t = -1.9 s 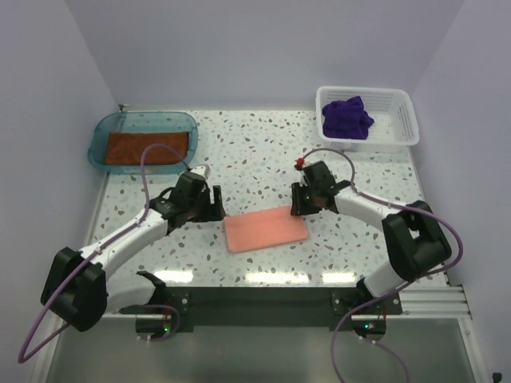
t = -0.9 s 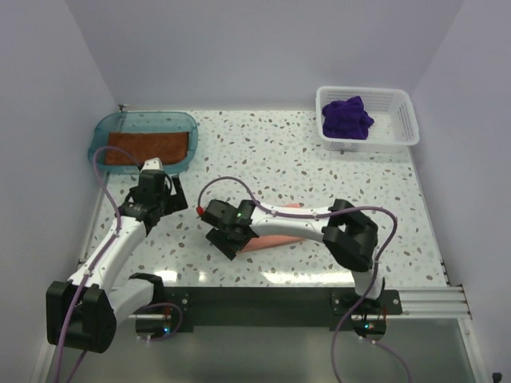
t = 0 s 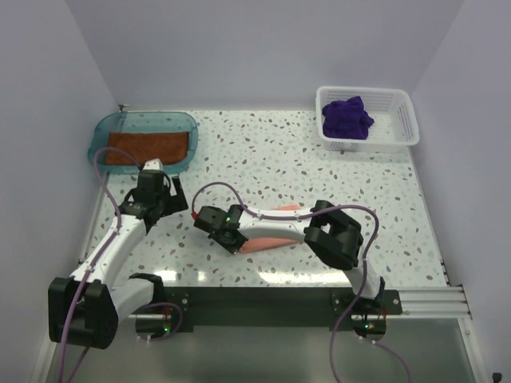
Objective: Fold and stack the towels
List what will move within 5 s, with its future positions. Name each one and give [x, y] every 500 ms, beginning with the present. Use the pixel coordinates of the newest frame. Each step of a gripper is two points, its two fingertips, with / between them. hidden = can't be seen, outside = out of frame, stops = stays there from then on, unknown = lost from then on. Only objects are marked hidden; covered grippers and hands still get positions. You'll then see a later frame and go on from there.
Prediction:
pink towel: [267, 228] [267, 228] [267, 228] [267, 228] [267, 228] [251, 208] [215, 156] [184, 127] [173, 132] [161, 143] [154, 146]
robot's left gripper: [157, 210]/[183, 203] [188, 227]/[209, 217] [214, 229]/[232, 218] [224, 231]/[240, 220] [235, 232]/[238, 229] [229, 213]/[230, 213] [195, 141]/[196, 141] [155, 115]/[156, 115] [147, 132]/[148, 132] [134, 136]/[135, 136] [106, 135]/[131, 139]
robot's right gripper: [237, 246]/[238, 246] [238, 245]/[238, 245] [236, 242]/[237, 242] [235, 239]/[235, 239] [235, 240]/[235, 240] [237, 235]/[258, 222] [271, 222]/[295, 209] [276, 225]/[299, 211] [272, 223]/[296, 208] [270, 219]/[293, 204] [277, 212]/[301, 199]

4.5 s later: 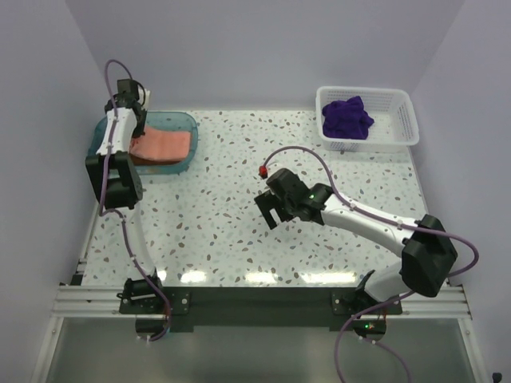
purple towel: [347, 119] [347, 119] [347, 119] [346, 119] [345, 119] [341, 98] [308, 136] [263, 219] [263, 219] [264, 220] [267, 221]
robot's left gripper: [133, 136]/[135, 137] [105, 134]/[131, 138] [138, 130]/[167, 124] [175, 188]/[201, 186] [182, 194]/[207, 193] [182, 192]/[207, 192] [180, 190]/[206, 190] [184, 191]/[209, 191] [196, 209]/[215, 207] [199, 216]/[216, 215] [199, 214]/[216, 214]
robot's right gripper: [270, 219]/[293, 204] [278, 209]/[303, 196] [330, 128]/[357, 133] [335, 111]/[354, 122] [336, 119]/[339, 121] [349, 80]/[350, 80] [296, 92]/[297, 92] [286, 229]/[301, 224] [279, 186]/[289, 180] [271, 177]/[278, 173] [276, 176]/[277, 175]

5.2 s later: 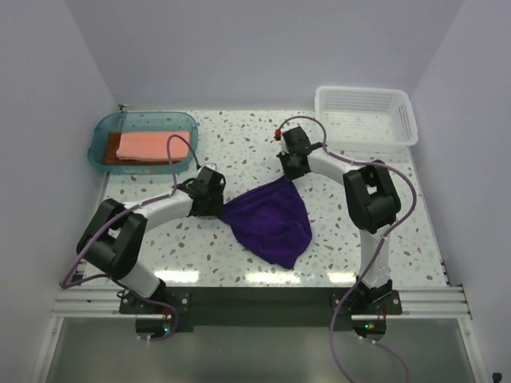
purple towel: [269, 221] [271, 222] [271, 222] [256, 177] [262, 100] [266, 138] [265, 170] [262, 175] [262, 179] [262, 191] [263, 195]
robot's left gripper: [201, 211]/[218, 211] [210, 204]/[225, 204] [221, 201]/[221, 201] [217, 116]/[217, 116] [184, 61]/[184, 61] [174, 76]/[174, 76] [205, 73]/[205, 73] [212, 103]/[212, 103] [213, 119]/[213, 119] [215, 180]/[215, 180] [215, 177]/[215, 177]
robot's right gripper: [288, 178]/[288, 178] [292, 182]/[292, 182] [293, 183]/[293, 183] [300, 118]/[300, 118] [333, 67]/[333, 67] [358, 81]/[358, 81] [322, 70]/[322, 70] [299, 108]/[299, 108] [305, 122]/[305, 122] [305, 170]/[305, 170] [306, 177]/[306, 177]

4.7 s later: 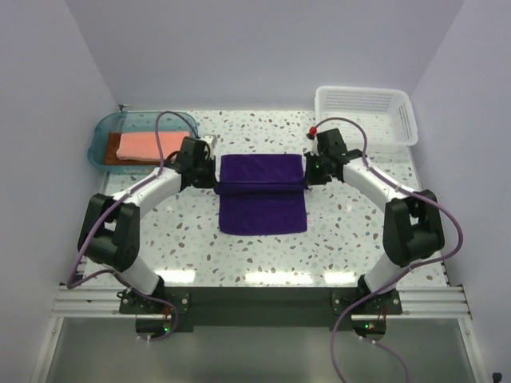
purple towel: [263, 194] [263, 195] [263, 197] [263, 198] [263, 198] [262, 195] [262, 186] [261, 172] [262, 172] [262, 183] [262, 194]
robot's left gripper: [216, 184]/[216, 184] [215, 176]/[215, 176] [217, 207]/[217, 207] [218, 209]/[218, 209] [212, 177]/[212, 177] [213, 204]/[213, 204] [210, 138]/[210, 138] [208, 100]/[208, 100] [209, 109]/[209, 109] [208, 153]/[208, 153] [212, 208]/[212, 208]
robot's right gripper: [305, 183]/[305, 183] [307, 175]/[308, 175] [306, 211]/[306, 211] [305, 214]/[305, 214] [306, 192]/[306, 192] [305, 213]/[305, 213] [306, 151]/[306, 151] [306, 117]/[306, 117] [308, 113]/[308, 113] [307, 153]/[307, 153] [306, 208]/[306, 208]

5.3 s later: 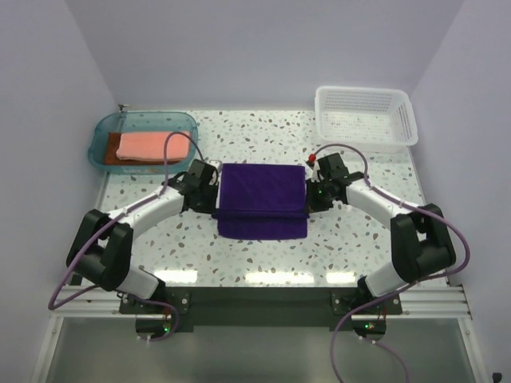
robot's left gripper: [213, 210]/[213, 210] [211, 178]/[211, 178] [217, 218]/[217, 218] [209, 220]/[222, 222] [207, 220]/[224, 221] [205, 223]/[221, 223] [203, 225]/[219, 224] [204, 227]/[219, 226] [212, 232]/[223, 231] [215, 237]/[221, 237] [212, 229]/[222, 228]
robot's right gripper: [305, 211]/[305, 211] [307, 190]/[307, 190] [307, 219]/[307, 219] [307, 220]/[312, 220] [293, 212]/[301, 209] [280, 208]/[286, 206] [276, 226]/[281, 223] [287, 242]/[292, 240] [292, 228]/[296, 226] [305, 231]/[309, 231] [305, 227]/[310, 226]

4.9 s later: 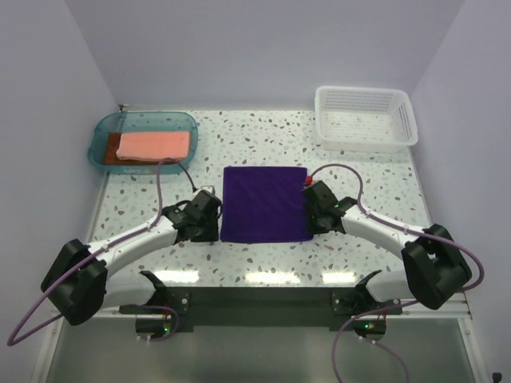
purple towel: [265, 204] [265, 204] [266, 206] [266, 213] [267, 219] stops
robot's left gripper: [207, 237]/[217, 237] [230, 228]/[237, 228] [229, 238]/[233, 239] [222, 252]/[233, 253] [218, 211]/[231, 211] [220, 205]/[228, 207] [212, 199]/[227, 201] [212, 166]/[230, 178] [222, 169]/[232, 182] [223, 169]/[232, 183] [225, 178]/[230, 186]
robot's right gripper: [307, 230]/[311, 230] [302, 225]/[302, 225] [306, 233]/[306, 233] [308, 244]/[309, 244] [300, 205]/[301, 205] [303, 193]/[303, 193] [308, 190]/[311, 189] [303, 175]/[311, 168] [299, 182]/[304, 176] [299, 185]/[301, 181] [299, 184]/[300, 182]

